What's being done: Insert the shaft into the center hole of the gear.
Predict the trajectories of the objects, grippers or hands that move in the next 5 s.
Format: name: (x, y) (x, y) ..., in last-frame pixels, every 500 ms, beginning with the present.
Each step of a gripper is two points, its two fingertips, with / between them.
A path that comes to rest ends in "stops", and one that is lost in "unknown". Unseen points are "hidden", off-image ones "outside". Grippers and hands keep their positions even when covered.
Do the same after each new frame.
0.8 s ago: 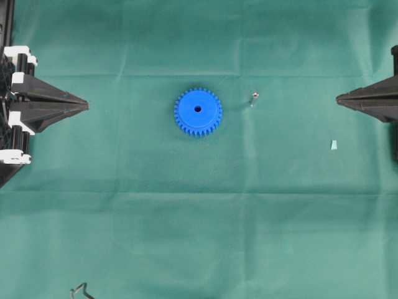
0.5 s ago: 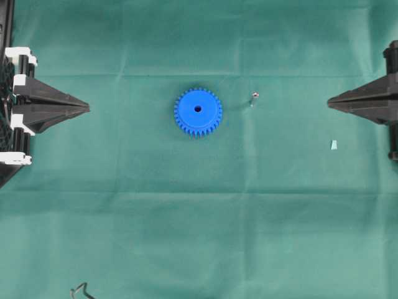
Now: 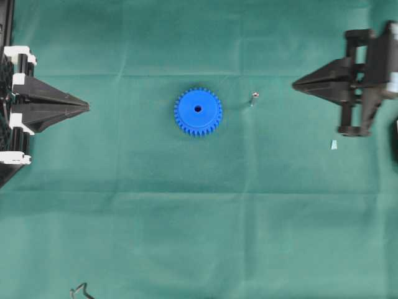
small metal shaft: (254, 98) (254, 98) (254, 98) (254, 98) (255, 97) (257, 95) (260, 93) (249, 94) (218, 97) (205, 103) (198, 106)
right gripper: (292, 83)/(292, 87) (264, 70)/(260, 103) (260, 79)/(257, 103) (255, 87)/(254, 102) (252, 93)/(252, 101) (255, 90)/(254, 98) (258, 88)/(257, 96) (247, 88)/(246, 96) (216, 92)/(215, 100) (203, 97)/(203, 105) (196, 100)/(195, 108)

